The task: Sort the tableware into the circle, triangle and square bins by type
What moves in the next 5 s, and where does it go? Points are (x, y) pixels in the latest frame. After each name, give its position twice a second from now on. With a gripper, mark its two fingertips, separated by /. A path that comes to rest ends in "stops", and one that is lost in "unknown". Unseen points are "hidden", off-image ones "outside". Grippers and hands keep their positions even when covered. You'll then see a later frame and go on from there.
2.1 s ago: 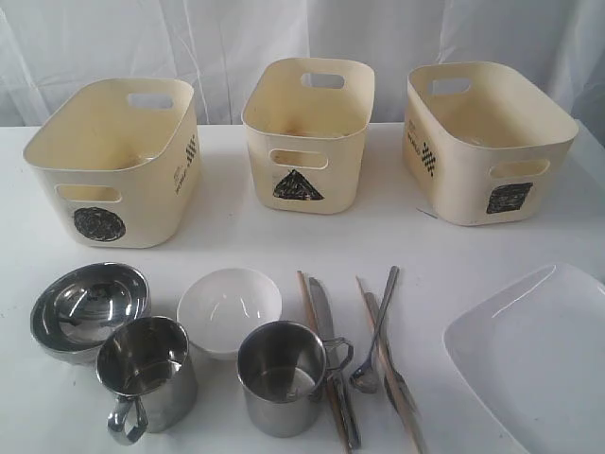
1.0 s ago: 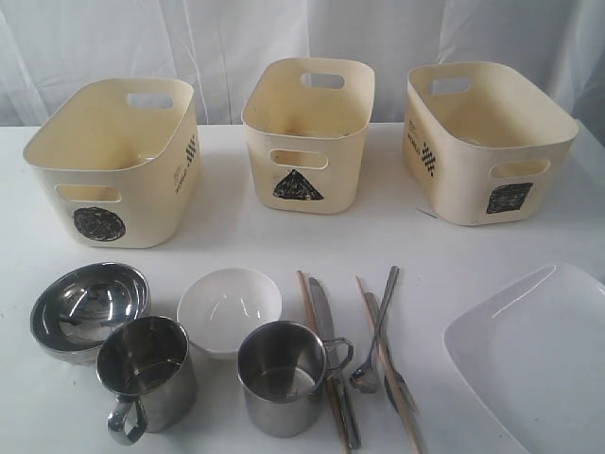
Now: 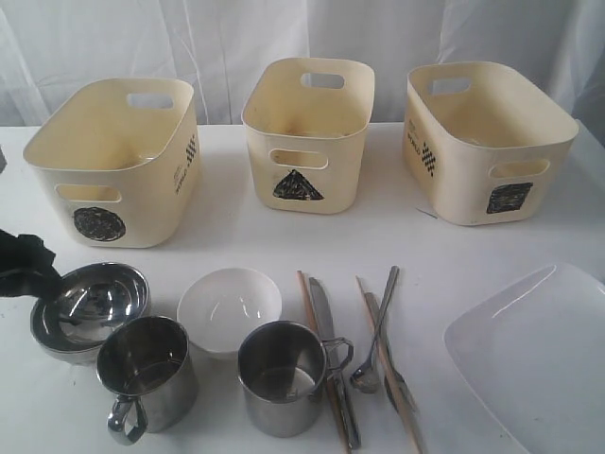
steel bowl: (91, 312) (91, 312) (91, 312) (89, 309) (83, 217) (76, 125) (91, 90) (120, 130) (124, 157) (124, 173) (124, 173)
robot's left gripper: (8, 218)/(76, 219) (25, 218)/(93, 217) (42, 245)/(106, 244) (77, 259)/(101, 256) (50, 220)/(70, 220) outside/(20, 42) outside (110, 67)/(126, 68) (109, 78)/(140, 79) (69, 21)/(108, 21) (1, 23)/(47, 18)

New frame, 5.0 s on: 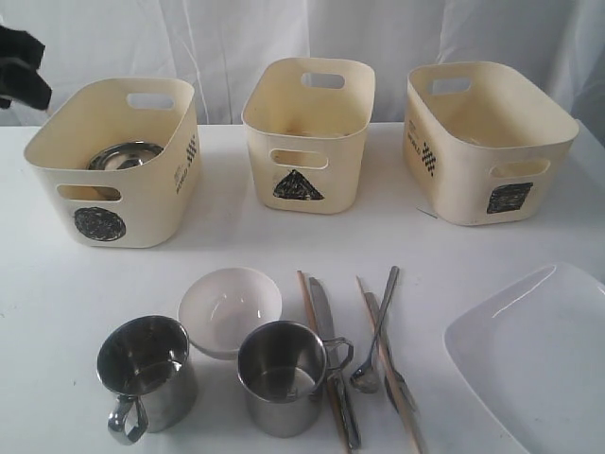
steel mug with flat handle: (147, 376) (147, 376) (147, 376) (147, 376) (147, 376) (147, 376) (110, 280) (74, 184) (82, 84) (106, 116) (126, 144)
robot's left gripper: (1, 23)/(47, 18) (55, 184)/(101, 189) (82, 201)/(135, 210) (107, 241)/(164, 250) (120, 272)/(174, 283) (132, 286)/(182, 297) (154, 284)/(161, 286) (71, 99)/(81, 103) outside (115, 34)/(123, 35) (134, 66)/(141, 68)

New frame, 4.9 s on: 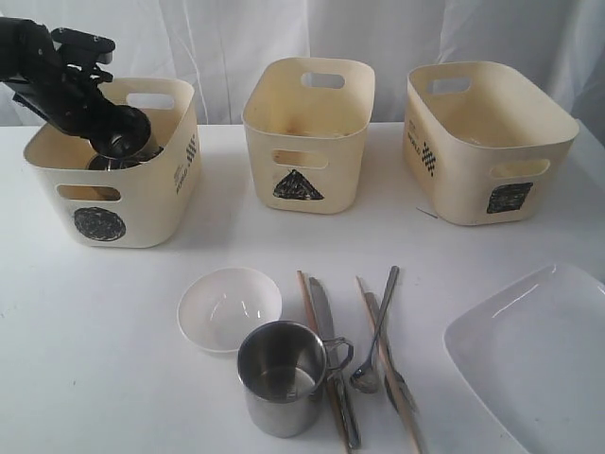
steel mug with flat handle: (125, 141) (130, 154) stops
robot's left gripper: (134, 66)/(141, 68) (120, 60)/(154, 65) outside outside (114, 43)/(157, 49) (186, 143)/(226, 158) (204, 179)/(243, 192) (216, 203)/(263, 219) (220, 205)/(265, 223) (224, 224)/(267, 243) (229, 243)/(265, 260)

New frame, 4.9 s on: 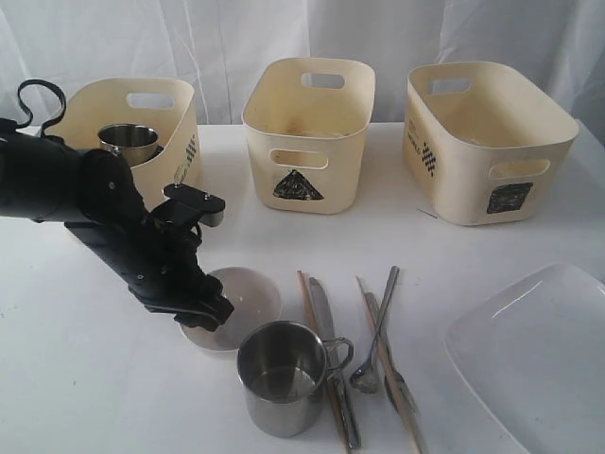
small white bowl: (230, 312) (215, 318) (172, 254) (98, 91) (92, 69) (105, 89) (117, 108) (119, 113) stops
robot's left gripper: (226, 242)/(267, 261) (239, 239)/(246, 242) (185, 170)/(193, 174) outside outside (111, 27)/(119, 29) (80, 1)/(114, 4) (115, 75)/(151, 79) (207, 170)/(246, 183) (245, 197)/(299, 215) (263, 238)/(318, 249)

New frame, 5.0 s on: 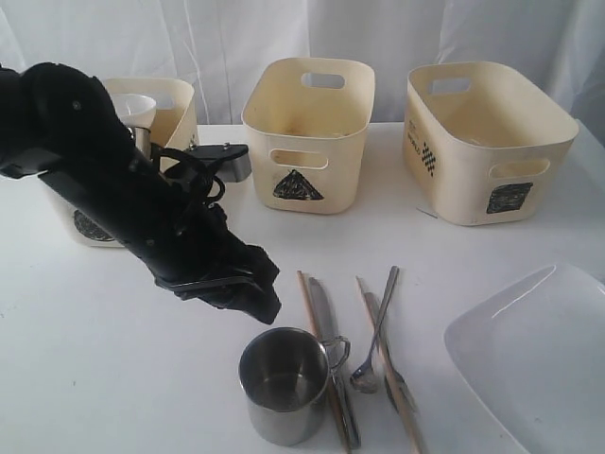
steel mug with wire handle: (287, 385) (287, 385) (287, 385) (287, 385) (287, 385) (283, 387) (264, 336) (137, 127) (72, 93) (91, 109) (114, 128)
robot's left gripper: (263, 238)/(318, 249) (279, 252)/(333, 271) (269, 257)/(320, 283) (276, 270)/(325, 295) (285, 294)/(335, 317) (303, 304)/(314, 310) (299, 274)/(307, 279) outside/(138, 1) outside (77, 10)/(87, 11) (104, 45)/(113, 45)

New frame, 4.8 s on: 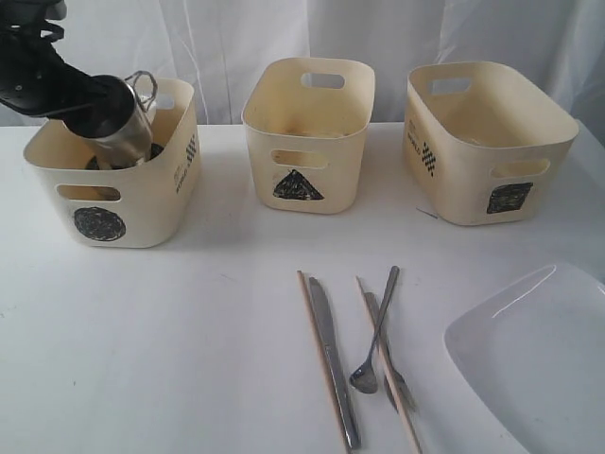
steel mug with wire handle: (112, 122) (117, 136) (121, 148) (125, 159) (127, 166) stops
robot's left gripper: (98, 36)/(107, 36) (107, 58)/(116, 58) (83, 44)/(127, 42) outside outside outside outside outside outside outside outside

